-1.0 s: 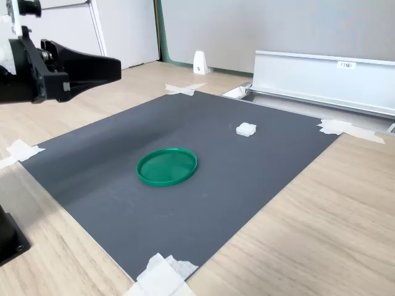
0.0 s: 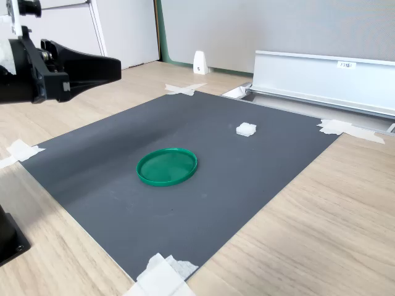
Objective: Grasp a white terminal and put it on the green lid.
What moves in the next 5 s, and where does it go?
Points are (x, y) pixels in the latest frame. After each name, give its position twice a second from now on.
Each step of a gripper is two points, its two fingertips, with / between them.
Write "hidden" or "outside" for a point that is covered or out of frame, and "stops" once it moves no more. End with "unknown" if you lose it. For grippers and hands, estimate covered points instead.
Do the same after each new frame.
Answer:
gripper: (114, 68)/(114, 68) (114, 68)/(114, 68) (111, 52)/(111, 52) (133, 81)/(133, 81) (181, 84)/(181, 84) (197, 88)/(208, 91) (204, 102)/(238, 110) (226, 112)/(260, 121) (224, 125)/(258, 135) (233, 125)/(261, 132) (234, 121)/(252, 126)

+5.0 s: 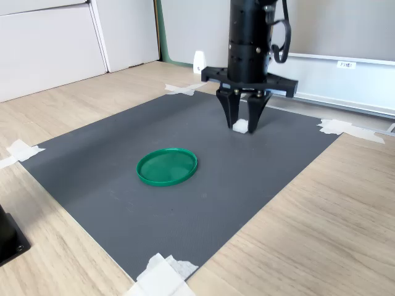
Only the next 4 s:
white terminal block: (242, 126) (203, 139) (165, 153) (165, 152) (168, 161) stops
gripper: (234, 121)/(252, 126) (186, 119)/(205, 125) (156, 149)/(175, 154) (159, 148)/(177, 154) (153, 148)/(180, 157) (162, 107)/(186, 111) (156, 6)/(157, 6) (132, 58)/(132, 58) (110, 66)/(110, 66)

